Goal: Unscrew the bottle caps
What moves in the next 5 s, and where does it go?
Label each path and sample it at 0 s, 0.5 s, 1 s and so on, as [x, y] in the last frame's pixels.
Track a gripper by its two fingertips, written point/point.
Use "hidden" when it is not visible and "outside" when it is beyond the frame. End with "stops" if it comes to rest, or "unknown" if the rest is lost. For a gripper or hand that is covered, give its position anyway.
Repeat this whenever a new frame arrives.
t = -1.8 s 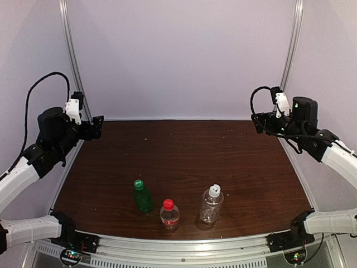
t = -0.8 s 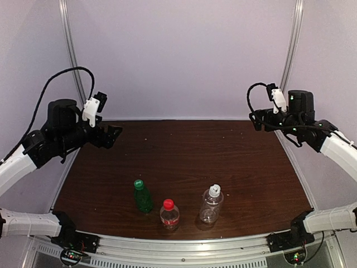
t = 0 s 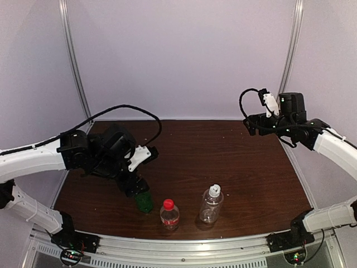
green plastic bottle: [143, 198] [143, 198] [145, 191] [169, 160] [188, 141] [199, 137] [199, 133] [197, 134] [195, 134] [195, 130] [194, 127]
green bottle cap: hidden hidden hidden [168, 128] [173, 124] [181, 118] [182, 113] [182, 113] [182, 110] [182, 106] [182, 102]
robot's left gripper: [136, 172]/[148, 189] [140, 182]/[147, 192] [141, 177]/[146, 183] [159, 135]/[163, 141] [181, 117]/[184, 122] [186, 117]/[189, 121] [188, 114]/[191, 116] [184, 114]/[189, 122] [180, 100]/[182, 107] [183, 99]/[184, 103] [185, 101]/[186, 102]
robot's right gripper: [244, 122]/[263, 118] [241, 124]/[261, 120] [241, 125]/[260, 120] [225, 113]/[239, 105] [205, 128]/[209, 116] [195, 140]/[198, 127] [193, 141]/[195, 131] [191, 141]/[192, 133] [190, 141]/[188, 134] [189, 136]/[187, 130] [188, 134]/[187, 128]

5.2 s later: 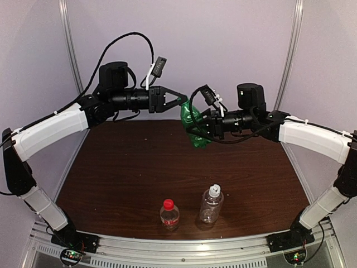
green plastic bottle: [194, 125] [194, 122] [193, 128] [192, 135] [191, 135] [190, 133] [191, 125] [195, 124] [195, 129] [193, 135] [193, 134]
green bottle cap: [182, 100] [181, 101] [180, 109] [179, 110] [179, 110] [179, 108] [180, 103] [184, 102] [184, 105] [181, 109] [181, 107]
robot's left gripper: [184, 98]/[186, 99] [179, 101]/[185, 99] [168, 93]/[179, 95] [176, 95]/[176, 105] [183, 103]/[182, 108] [183, 103]/[182, 107] [180, 100]/[184, 99] [179, 99]/[187, 98] [175, 91]/[179, 101] [181, 99]/[180, 109] [185, 105]/[184, 109]
robot's right gripper: [188, 130]/[189, 124] [187, 128]/[194, 120] [187, 136]/[191, 128] [187, 142]/[185, 135] [187, 141]/[183, 135] [185, 138]/[184, 132] [185, 129]/[190, 123] [191, 127]/[196, 121] [189, 139]/[189, 131] [189, 141]/[185, 134] [188, 140]/[184, 133]

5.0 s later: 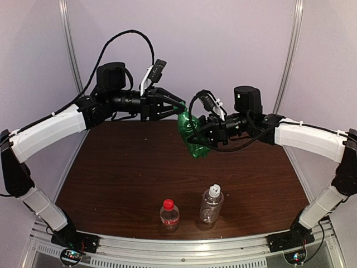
green plastic bottle: [193, 134] [190, 124] [192, 122] [192, 129] [193, 135] [193, 137] [192, 137] [191, 125] [194, 123] [195, 129] [191, 137]
robot's left gripper: [185, 105]/[184, 109] [182, 99]/[185, 99] [180, 100]/[187, 99] [172, 88]/[180, 96] [180, 99]/[180, 110] [186, 108]/[184, 114] [185, 107]/[185, 111] [182, 99]/[187, 100] [182, 101]/[192, 100] [174, 91]/[181, 98] [180, 102]/[179, 113]
robot's right gripper: [188, 140]/[184, 133] [184, 129]/[188, 122] [186, 127]/[191, 120] [186, 136]/[188, 128] [189, 143]/[185, 136] [189, 143]/[185, 136] [189, 142]/[184, 136] [185, 130]/[190, 122] [188, 130]/[194, 122] [189, 137]/[191, 128] [187, 144]/[184, 136]

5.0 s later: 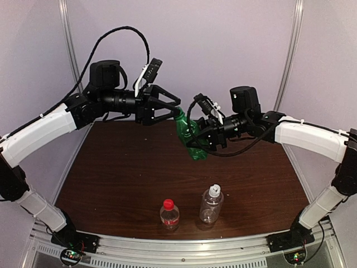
green plastic bottle: [191, 137] [191, 136] [191, 129] [192, 125] [192, 128] [191, 134] [190, 136] [190, 134] [192, 125] [198, 122] [202, 119]
green bottle cap: [178, 112] [178, 110] [179, 106] [180, 104] [180, 107] [178, 110] [177, 111] [177, 109] [176, 105] [175, 116] [168, 167]
robot's left gripper: [180, 102]/[179, 113] [182, 108]/[181, 113] [180, 100]/[184, 101] [180, 101]/[187, 100] [175, 96]/[183, 100] [180, 100]/[179, 110] [181, 106]/[180, 113] [181, 105]/[181, 109] [176, 104]/[180, 103] [175, 101]/[181, 99] [165, 101]/[173, 102]
robot's right gripper: [187, 144]/[184, 136] [188, 144]/[184, 137] [185, 131]/[189, 123] [187, 129]/[194, 121] [186, 137]/[189, 128] [186, 143]/[183, 135] [187, 143]/[183, 135] [185, 139]/[184, 131] [186, 131]/[193, 122] [190, 130]/[198, 121] [196, 127]/[203, 118]

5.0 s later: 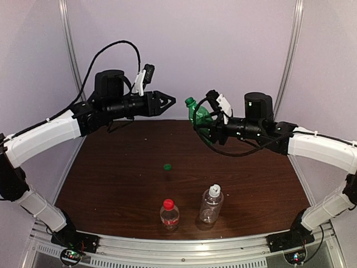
green plastic bottle: [201, 120] [203, 125] [201, 133] [200, 140] [199, 141] [182, 142] [169, 146] [165, 152] [161, 158] stops
green bottle cap: [167, 167] [171, 165] [174, 164] stops
robot's left gripper: [167, 101]/[175, 101] [155, 121]/[167, 125] [168, 124]/[181, 132] [189, 123]/[196, 126] [192, 124]/[194, 124] [174, 122]/[178, 123] [158, 131]/[164, 133] [158, 141]/[163, 143] [160, 143]/[165, 146] [155, 139]/[168, 146] [155, 123]/[168, 132]
robot's right gripper: [195, 127]/[202, 119] [202, 127]/[209, 120] [196, 139]/[202, 133] [193, 145]/[197, 138] [193, 147]/[197, 139] [193, 149]/[202, 137] [196, 149]/[208, 139] [198, 150]/[210, 140] stops

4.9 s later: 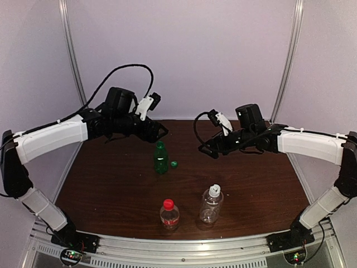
clear cola bottle with red cap: [170, 215] [170, 215] [170, 215] [170, 215] [170, 214] [172, 191] [177, 141] [191, 134] [195, 133] stops
robot's left gripper: [154, 124]/[168, 133] [165, 155]/[171, 172] [166, 191]/[169, 210] [168, 201]/[171, 213] [170, 201]/[171, 210] [165, 181]/[168, 189] [164, 122]/[166, 128] [181, 117]/[182, 122] [184, 116]/[185, 120] [186, 112]/[187, 121] [183, 100]/[183, 107]
robot's right gripper: [199, 149]/[213, 139] [200, 148]/[213, 139] [201, 150]/[214, 141] [202, 151]/[216, 142] [203, 151]/[216, 142] [203, 151]/[214, 142] [201, 142]/[204, 130] [198, 135]/[197, 119] [193, 144]/[192, 132] [191, 144]/[190, 136] [191, 143]/[188, 135]

